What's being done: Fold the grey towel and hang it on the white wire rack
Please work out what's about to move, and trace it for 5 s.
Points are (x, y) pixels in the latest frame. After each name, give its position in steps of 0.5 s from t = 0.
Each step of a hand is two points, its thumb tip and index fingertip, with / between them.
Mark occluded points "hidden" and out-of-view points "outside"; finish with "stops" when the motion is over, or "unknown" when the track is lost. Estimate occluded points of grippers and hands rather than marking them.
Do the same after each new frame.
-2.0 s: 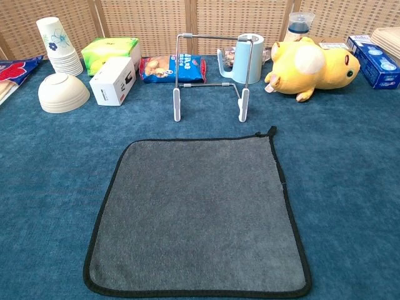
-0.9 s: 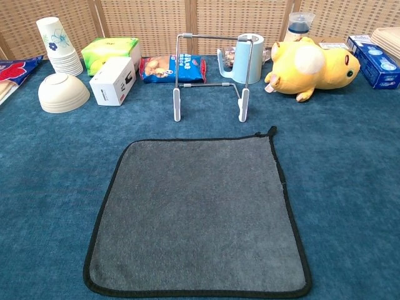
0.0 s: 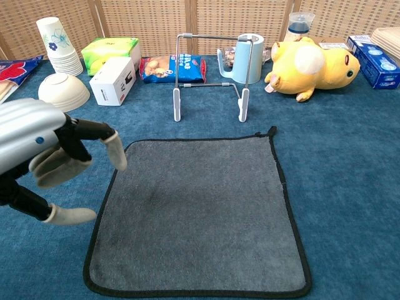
left hand: (95, 215)/(123, 169) (110, 250)/(144, 205) (143, 278)/(177, 231) (175, 296)/(208, 251) (195, 299)/(228, 260) (213, 298)/(241, 255) (218, 291)/(244, 248) (223, 295)/(247, 254) (224, 296)/(248, 256) (222, 284)/(244, 248) (219, 271)/(234, 247)

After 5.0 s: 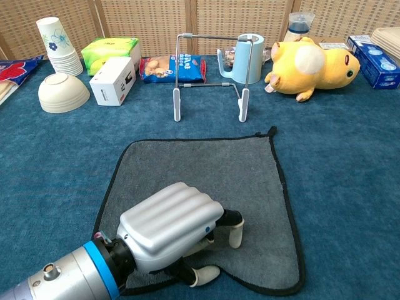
grey and blue towel: (197, 213) (195, 211) (193, 210) (190, 196) (188, 186) (190, 176) (191, 172) (191, 170) stops
left hand: (219, 271)/(234, 247) (216, 259)/(215, 249) (214, 254)/(212, 242) (223, 216)/(218, 205) (217, 180)/(210, 168) (224, 159)/(219, 149) (226, 155)/(222, 145) (221, 153)/(216, 143) (214, 152)/(210, 142) (216, 152)/(212, 141) (216, 150)/(233, 121)

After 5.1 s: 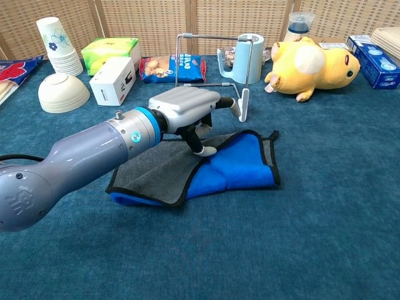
left hand: (216, 150)/(238, 116) (217, 144)/(242, 99) (190, 154)/(217, 115) (141, 181)/(178, 131) (124, 199)/(161, 143) (129, 208)/(157, 157) (135, 206)/(162, 173) (139, 198)/(141, 186) (133, 180)/(126, 173) (124, 153)/(113, 149) (127, 137)/(115, 134)

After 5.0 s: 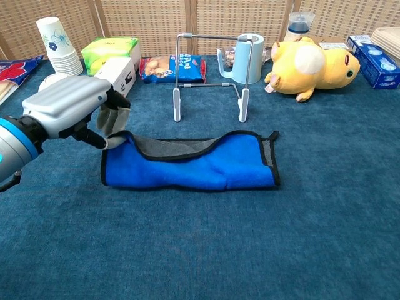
left hand: (127, 137)/(115, 134) (128, 137)/(119, 133) (128, 148)/(139, 128) (122, 149)/(146, 99) (129, 153)/(153, 103) (133, 148)/(157, 99) (127, 145)/(150, 100) (127, 153)/(152, 98) (128, 130)/(149, 71) (124, 122)/(144, 74) (84, 144)/(114, 96)

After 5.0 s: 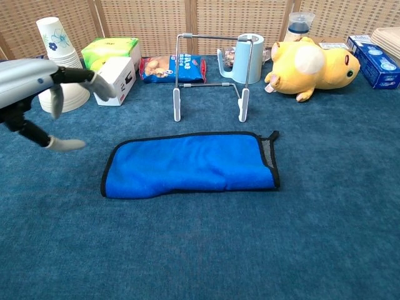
left hand: (84, 144)/(114, 96) (71, 174)/(99, 132) (102, 190)/(109, 167) (126, 189)/(117, 177) (121, 195)/(107, 184) (109, 183)/(95, 174) (82, 126)/(90, 125) (35, 93)/(54, 86) (0, 93)/(13, 69) (0, 92)/(10, 66) (0, 95)/(14, 72)
right hand: outside outside outside outside outside outside outside outside (324, 161)/(281, 122) (270, 178)/(229, 139) (252, 188)/(214, 155)

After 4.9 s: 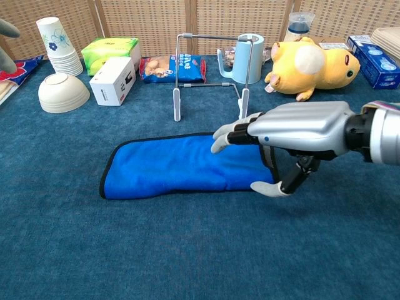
grey and blue towel: (189, 164) (189, 164) (192, 166) (194, 166) stops
left hand: (0, 95)/(14, 71) (0, 97)/(13, 73) (0, 96)/(19, 75) (0, 96)/(21, 75) (0, 96)/(18, 74) (0, 96)/(14, 73) (0, 96)/(12, 72) (0, 97)/(17, 75) (0, 101)/(24, 80) (0, 109)/(29, 88) (5, 110)/(24, 84)
right hand: (252, 186)/(212, 151) (254, 198)/(219, 173) (266, 192)/(234, 170) (264, 177)/(233, 155) (264, 158)/(235, 137) (268, 159)/(242, 139) (274, 158)/(253, 144) (279, 151)/(260, 139) (280, 145)/(256, 130) (291, 148)/(265, 133) (295, 169)/(265, 151)

